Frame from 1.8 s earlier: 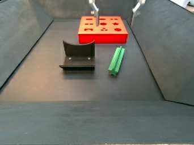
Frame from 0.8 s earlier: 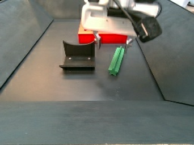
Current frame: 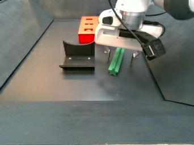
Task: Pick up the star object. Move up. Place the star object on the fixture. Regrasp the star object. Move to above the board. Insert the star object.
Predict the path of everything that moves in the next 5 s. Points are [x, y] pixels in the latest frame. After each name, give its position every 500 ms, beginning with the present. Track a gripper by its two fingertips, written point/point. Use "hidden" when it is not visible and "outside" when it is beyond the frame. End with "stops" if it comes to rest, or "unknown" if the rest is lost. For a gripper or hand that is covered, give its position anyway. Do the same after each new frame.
green star peg: [117, 61] [120, 61] [120, 61] [120, 60] [121, 55] [123, 44] [125, 29] [127, 18] [119, 17] [107, 17] [97, 15]
gripper: [109, 59]/[130, 63] [115, 62]/[124, 63] [115, 61]/[124, 62] [115, 61]/[124, 63] [116, 55]/[125, 57] [117, 46]/[127, 47] [119, 31]/[130, 33] [121, 18]/[133, 19] [111, 20]/[123, 20] [100, 20]/[112, 20] [91, 19]/[102, 19]

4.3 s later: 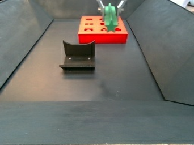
green star peg: [111, 18] [101, 16] [91, 14] [82, 14] [79, 18] [79, 33] [78, 44] [78, 46] stops
gripper: [104, 20]/[115, 20] [95, 20]/[106, 21] [85, 16]/[96, 16] [76, 13]/[87, 14] [72, 13]/[83, 14] [73, 30]/[84, 30] [73, 47]/[83, 47] [69, 47]/[87, 47] [65, 37]/[88, 37] [62, 21]/[87, 21] outside

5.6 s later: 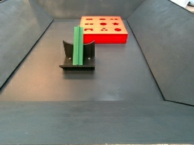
green star peg: [78, 46] [78, 46] [78, 46] [78, 46] [78, 46] [78, 46] [78, 46] [78, 46] [78, 45] [77, 37] [73, 22]
gripper: outside outside outside outside outside outside [65, 11]/[90, 9] [67, 28]/[89, 26] [69, 41]/[90, 39] [73, 33]/[82, 32] [69, 16]/[80, 16]

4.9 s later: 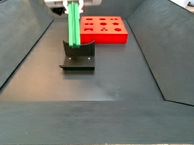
green star peg: [74, 25] [71, 10] [69, 2] hidden hidden hidden hidden hidden [112, 0] [113, 1] [114, 2]
gripper: [70, 20]/[80, 20] [67, 1]/[79, 1] outside outside outside outside outside outside outside outside outside

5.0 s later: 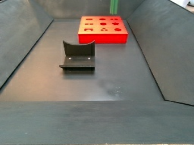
green star peg: [114, 2] [115, 4] [115, 8] [116, 9] stops
gripper: outside outside outside outside stops

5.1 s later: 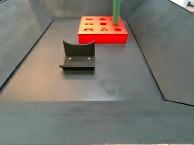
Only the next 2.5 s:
green star peg: [116, 10] [116, 10] [116, 10] [117, 11] [116, 14] [116, 16]
gripper: [114, 0]/[121, 1] [114, 0]/[121, 1] [114, 0]/[121, 1] [115, 2]/[122, 2] [114, 9]/[121, 10] [114, 11]/[120, 13]

